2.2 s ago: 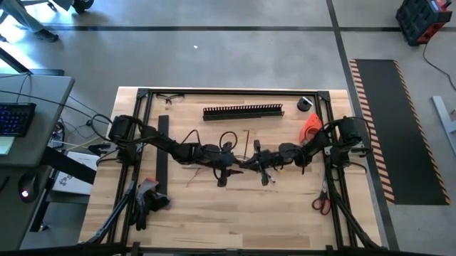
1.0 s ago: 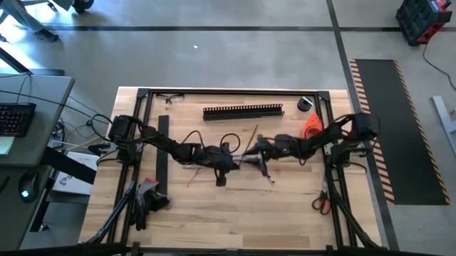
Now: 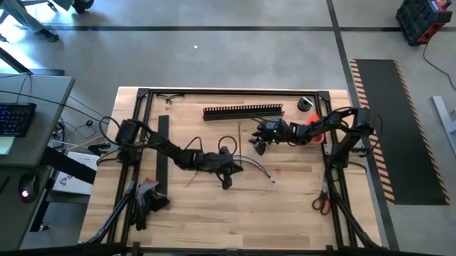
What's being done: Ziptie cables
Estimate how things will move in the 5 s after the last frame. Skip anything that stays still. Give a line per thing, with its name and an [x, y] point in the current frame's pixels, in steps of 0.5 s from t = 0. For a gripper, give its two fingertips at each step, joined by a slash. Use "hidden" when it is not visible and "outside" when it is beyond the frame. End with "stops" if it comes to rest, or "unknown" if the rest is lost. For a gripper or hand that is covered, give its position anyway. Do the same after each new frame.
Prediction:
black zip tie: [240, 147] [240, 148] [240, 148] [244, 147] [250, 154] [250, 151] [251, 149] [251, 148] stops
robot's left gripper: [243, 170]/[243, 170] [243, 172]/[243, 172] [243, 173]/[243, 173] [243, 173]/[243, 173] [239, 166]/[239, 166] [240, 169]/[240, 171] [248, 174]/[245, 179] [251, 175]/[247, 179] [250, 170]/[247, 175] [250, 170]/[248, 172] [251, 165]/[251, 166]
robot's right gripper: [249, 141]/[252, 136] [240, 139]/[244, 134] [237, 138]/[240, 133] [238, 138]/[238, 138] [240, 133]/[240, 133] [247, 129]/[247, 129] [249, 127]/[249, 127] stops

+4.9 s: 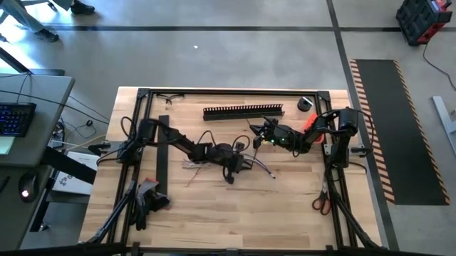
black zip tie: [254, 146] [254, 149] [254, 152] [251, 155] [249, 157] [249, 159] [250, 159] [248, 153] [247, 150] stops
robot's left gripper: [251, 165]/[250, 167] [253, 163]/[252, 165] [249, 156]/[248, 162] [233, 149]/[234, 153] stops
robot's right gripper: [250, 127]/[250, 127] [250, 127]/[250, 127] [251, 131]/[251, 131] [244, 135]/[244, 135] [247, 145]/[250, 139] [254, 176]/[254, 175] [257, 182]/[257, 182] [261, 171]/[261, 171] [260, 168]/[260, 168] [253, 169]/[253, 169] [254, 165]/[254, 165]

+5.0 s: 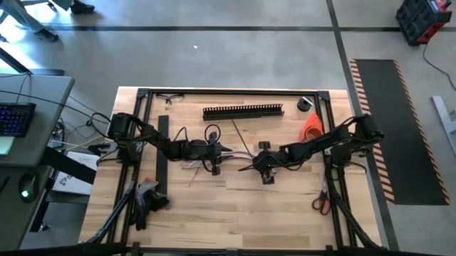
black zip tie: [247, 148] [247, 149] [247, 149] [246, 149] [244, 149] [245, 150] [244, 151] [238, 158] stops
robot's right gripper: [254, 165]/[254, 165] [250, 169]/[250, 169] [252, 165]/[252, 165] [252, 168]/[252, 168] [244, 173]/[244, 173] [241, 172]/[241, 172] [240, 167]/[240, 167] [237, 178]/[237, 178] [236, 175]/[236, 175] [239, 178]/[238, 175] [243, 185]/[239, 178]

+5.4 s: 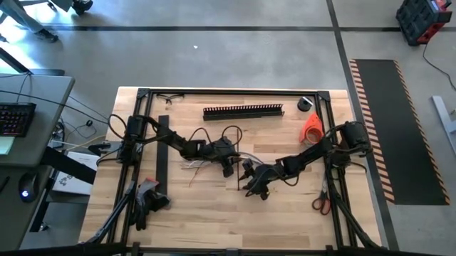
robot's left gripper: [239, 156]/[240, 160] [240, 158]/[241, 161] [239, 158]/[241, 161] [239, 157]/[241, 160] [239, 157]/[240, 160] [239, 158]/[240, 161] [239, 158]/[240, 161] [239, 156]/[240, 160] [227, 152]/[228, 156] [226, 158]/[227, 162] [238, 162]/[240, 170]
robot's right gripper: [243, 188]/[239, 181] [240, 187]/[237, 180] [239, 186]/[236, 179] [242, 192]/[238, 186] [239, 180]/[237, 175] [238, 178]/[237, 174] [238, 176]/[237, 173] [236, 176]/[236, 176] [233, 172]/[233, 172] stops

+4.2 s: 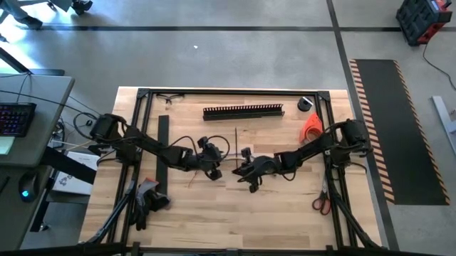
robot's left gripper: [224, 153]/[225, 157] [233, 164]/[233, 170] [240, 162]/[242, 170] [241, 164]/[242, 166] [242, 166]/[242, 166] [242, 166]/[242, 166] [241, 166]/[241, 166] [241, 167]/[241, 167] [242, 167]/[242, 167] [243, 168]/[243, 168] [242, 173]/[242, 173]
robot's right gripper: [232, 172]/[232, 172] [232, 169]/[232, 169] [234, 169]/[234, 169] [235, 169]/[235, 169] [236, 170]/[236, 167] [245, 163]/[244, 157] [234, 165]/[234, 165] [236, 163]/[236, 163] [236, 166]/[236, 166] [237, 168]/[237, 168] [235, 152]/[235, 152]

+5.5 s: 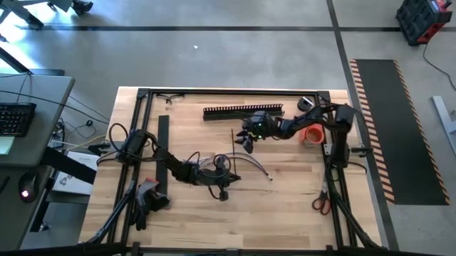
robot's left gripper: [241, 178]/[241, 178] [240, 178]/[240, 178] [240, 178]/[240, 178] [240, 178]/[240, 178] [239, 170]/[239, 170] [239, 165]/[239, 165] [240, 165]/[240, 165] [240, 163]/[240, 163] [240, 164]/[240, 164] stops
robot's right gripper: [235, 142]/[236, 137] [229, 138]/[231, 132] [230, 144]/[231, 140] [229, 144]/[229, 144] [234, 142]/[234, 142] [236, 146]/[236, 146] [236, 147]/[236, 147] stops

